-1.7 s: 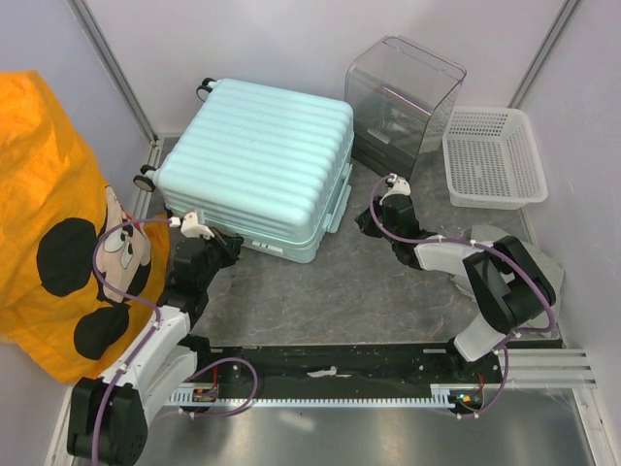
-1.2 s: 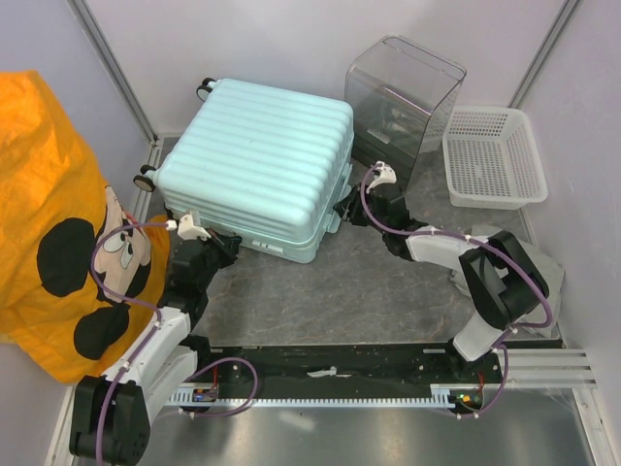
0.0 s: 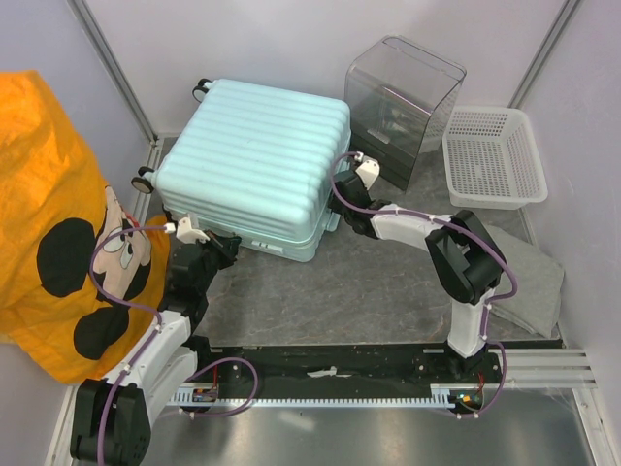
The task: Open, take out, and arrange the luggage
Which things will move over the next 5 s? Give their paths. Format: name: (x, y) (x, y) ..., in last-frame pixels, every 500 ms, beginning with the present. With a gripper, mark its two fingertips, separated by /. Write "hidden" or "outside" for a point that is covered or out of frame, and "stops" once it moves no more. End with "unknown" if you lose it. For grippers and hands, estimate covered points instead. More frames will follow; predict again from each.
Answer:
mint-blue ribbed suitcase: (256, 169) (265, 174) (274, 179) (282, 182) (290, 187) (291, 187) (296, 190) (297, 191) (296, 191) (292, 190) (271, 185)
robot's left gripper: (237, 236)/(237, 236) (235, 237)/(235, 237) (226, 238)/(226, 238) (216, 240)/(216, 240) (208, 243)/(208, 243) (205, 239)/(205, 239) (182, 242)/(196, 228) (190, 221)/(207, 212) (197, 194)/(218, 190) (200, 195)/(222, 191) (183, 202)/(207, 197)
robot's right gripper: (334, 198)/(340, 201) (343, 204)/(343, 204) (358, 211)/(358, 211) (371, 212)/(371, 212) (380, 215)/(380, 215) (381, 216)/(381, 216) (388, 216)/(388, 216) (386, 216)/(386, 216) (384, 215)/(384, 215) (375, 209)/(375, 209) (348, 188)/(353, 188)

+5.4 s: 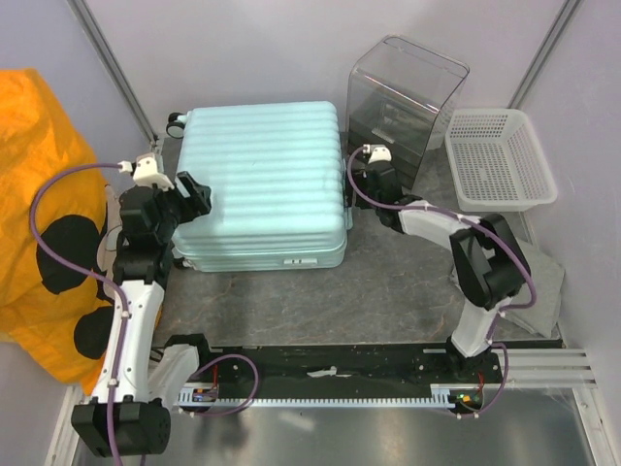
mint-blue ribbed suitcase: (262, 186) (260, 187) (260, 187) (260, 187) (256, 176) (254, 167) (254, 165) (257, 165) (266, 164) (273, 165) (277, 168)
robot's left gripper: (181, 195)/(207, 188) (172, 190)/(198, 181) (162, 196)/(188, 185) (170, 198)/(195, 188) (176, 198)/(198, 190) (196, 199)/(216, 194) (194, 208)/(218, 204) (208, 214)/(229, 214) (230, 221)/(246, 224) (262, 230)/(271, 235) (267, 233)/(275, 236)
robot's right gripper: (345, 194)/(370, 192) (356, 203)/(381, 195) (341, 228)/(361, 212) (328, 246)/(345, 230) (332, 215)/(346, 209) (343, 181)/(361, 178) (326, 194)/(348, 184) (315, 203)/(336, 195) (324, 194)/(345, 188) (309, 216)/(329, 206) (293, 258)/(308, 247)

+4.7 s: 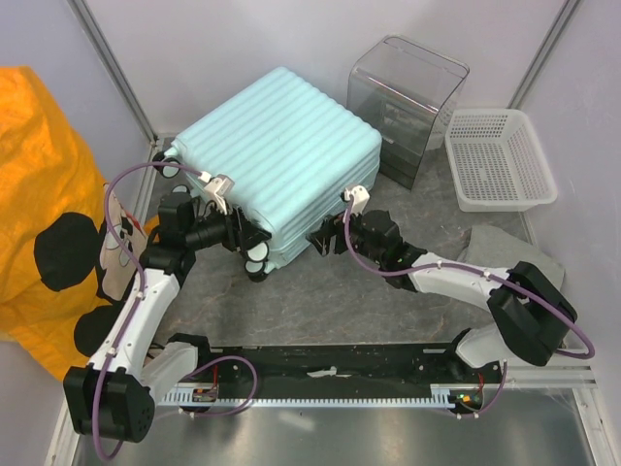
robot's left gripper: (263, 231)/(272, 235) (269, 233)/(277, 237) (270, 233)/(277, 237) (270, 234)/(277, 237) (270, 234)/(277, 238) (270, 235)/(277, 238) (269, 235)/(277, 238) (267, 234)/(275, 237) (268, 234)/(275, 237) (281, 234)/(287, 235) (283, 235)/(288, 235)
robot's right gripper: (306, 236)/(325, 226) (289, 261)/(302, 251) (281, 266)/(292, 257) (288, 258)/(288, 258) (285, 261)/(285, 261) (285, 262)/(285, 262) (283, 262)/(283, 262) (257, 269)/(257, 269) (257, 277)/(261, 273) (294, 256)/(314, 242) (295, 255)/(311, 244)

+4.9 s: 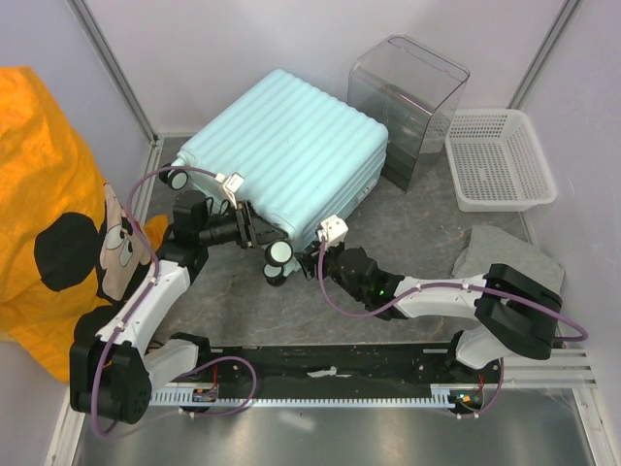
robot's right gripper: (295, 254)/(312, 243) (293, 265)/(306, 256) (293, 268)/(306, 260) (294, 261)/(303, 256) (294, 259)/(294, 259) (293, 261)/(293, 261) (285, 258)/(285, 258) (279, 255)/(279, 255) (273, 270)/(290, 254) (284, 259)/(308, 240) (276, 250)/(302, 231)

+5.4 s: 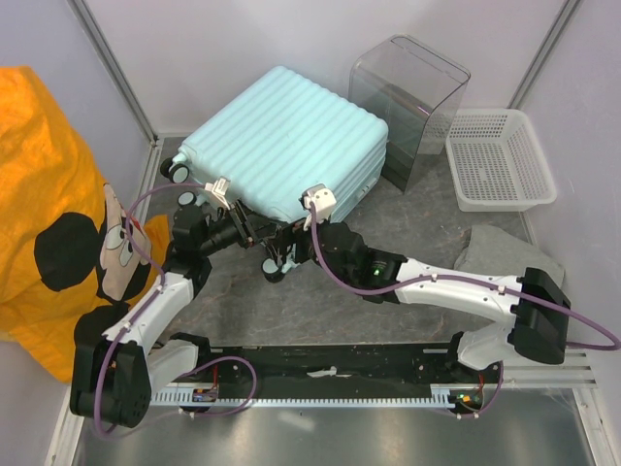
robot's left gripper: (282, 227)/(286, 224) (283, 226)/(287, 222) (283, 226)/(286, 223) (244, 213)/(264, 209) (248, 258)/(266, 256) (277, 264)/(293, 269) (281, 255)/(296, 258) (292, 256)/(302, 259) (298, 252)/(298, 252) (284, 250)/(284, 250) (276, 248)/(276, 248)

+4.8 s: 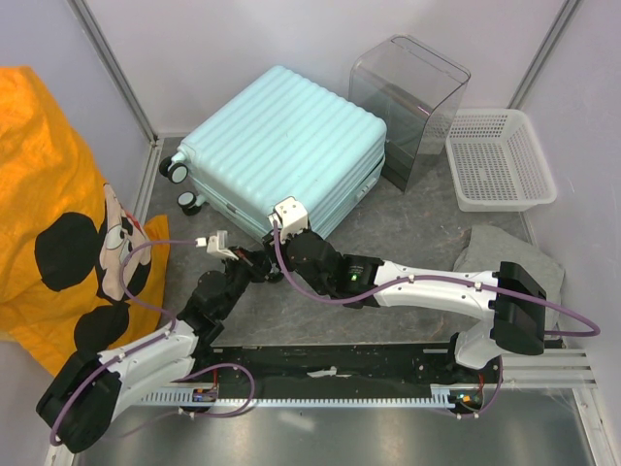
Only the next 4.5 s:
robot's left gripper: (276, 247)/(276, 247) (258, 241)/(258, 241) (280, 260)/(293, 268) (286, 268)/(301, 272) (297, 261)/(309, 265) (301, 261)/(309, 263) (305, 261)/(305, 261) (294, 261)/(294, 261) (274, 247)/(274, 247) (269, 246)/(276, 247)

